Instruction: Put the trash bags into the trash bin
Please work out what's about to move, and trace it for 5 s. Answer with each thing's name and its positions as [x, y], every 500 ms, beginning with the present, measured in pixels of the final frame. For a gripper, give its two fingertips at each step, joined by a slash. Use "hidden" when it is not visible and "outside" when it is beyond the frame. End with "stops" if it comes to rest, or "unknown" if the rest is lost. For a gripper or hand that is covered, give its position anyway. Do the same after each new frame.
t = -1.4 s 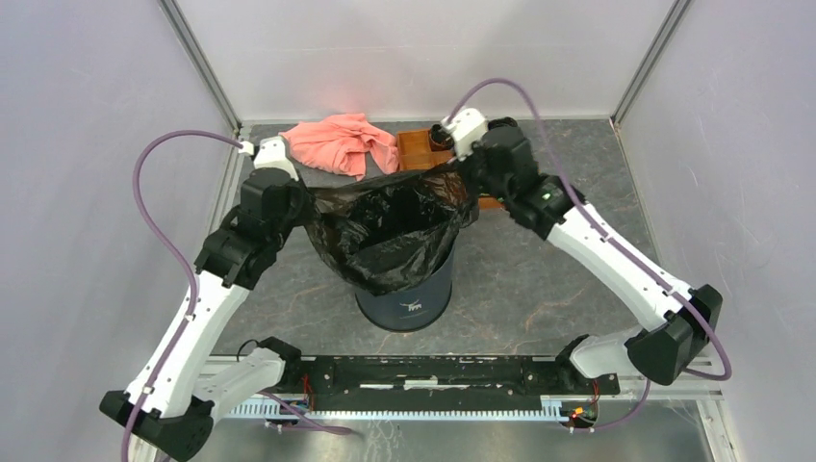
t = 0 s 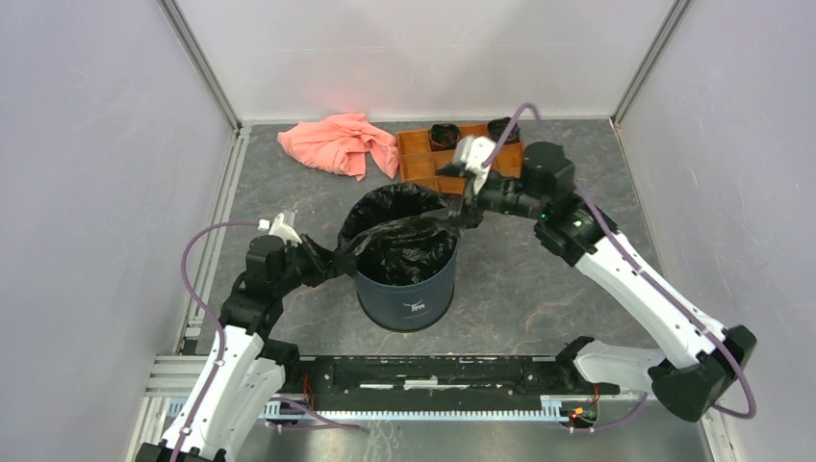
black trash bag: [398, 236] [400, 237] [405, 245] [404, 254] stops
robot's left gripper: [347, 259]/[347, 259] [347, 259]/[347, 259] [350, 259]/[350, 259] [351, 262]/[351, 262] [355, 274]/[355, 274] [350, 277]/[353, 274] [297, 251]/[315, 232] [288, 249]/[312, 233] stops
robot's right gripper: [423, 214]/[435, 173] [394, 239]/[394, 238] [422, 302]/[422, 302] [431, 322]/[431, 322] [435, 318]/[436, 316] [446, 320]/[460, 292] [439, 247]/[467, 217] [405, 246]/[409, 236] [416, 270]/[416, 270] [416, 279]/[417, 278] [407, 288]/[413, 271]

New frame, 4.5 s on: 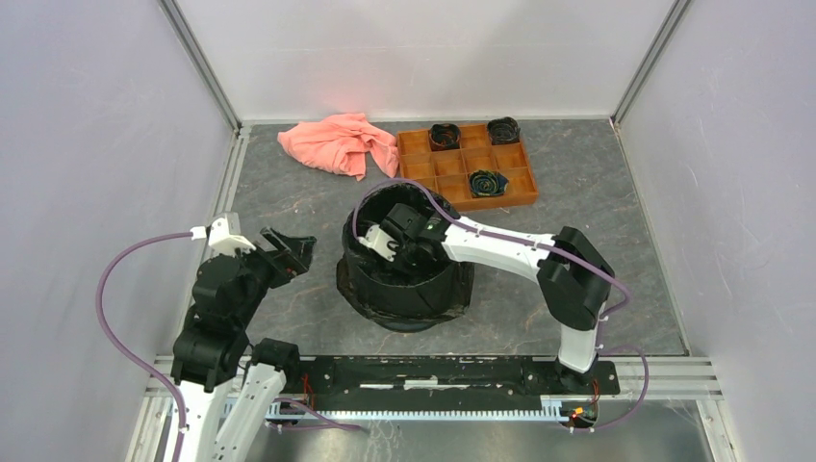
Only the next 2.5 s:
robot's left gripper: [285, 250]/[312, 237] [287, 250]/[314, 238] [287, 250]/[314, 237] [276, 228]/[306, 217] [246, 188]/[277, 186] [236, 180]/[269, 179]
robot's right gripper: [416, 280]/[416, 278] [406, 287]/[413, 270] [400, 274]/[411, 247] [405, 231]/[427, 190] [548, 200]/[591, 159] [549, 198]/[596, 169]

